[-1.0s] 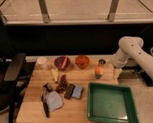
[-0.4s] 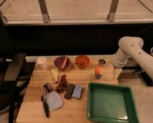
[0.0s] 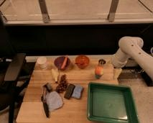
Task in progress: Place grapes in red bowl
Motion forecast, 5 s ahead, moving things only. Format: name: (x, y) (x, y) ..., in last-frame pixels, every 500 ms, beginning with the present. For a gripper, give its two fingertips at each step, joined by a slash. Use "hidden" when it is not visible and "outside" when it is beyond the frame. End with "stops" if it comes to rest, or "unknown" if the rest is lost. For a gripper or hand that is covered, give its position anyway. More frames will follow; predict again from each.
robot's right gripper: (113, 80)/(105, 67) (113, 80)/(105, 67) (113, 80)/(105, 67) (112, 78)/(103, 66) (101, 76)/(88, 67) (94, 77)/(79, 70) (90, 76)/(75, 71) (77, 79)/(63, 77) (72, 81)/(58, 80) (69, 83)/(55, 82) (66, 85)/(59, 84)

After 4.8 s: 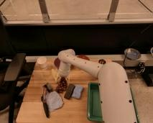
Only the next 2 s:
dark red grape bunch: (62, 84) (63, 80) (65, 75) (72, 65) (78, 55)
robot's right gripper: (68, 85)/(57, 84) (65, 83)/(62, 82) (66, 73)/(65, 73) (71, 57)/(71, 56) (79, 51)/(79, 50)

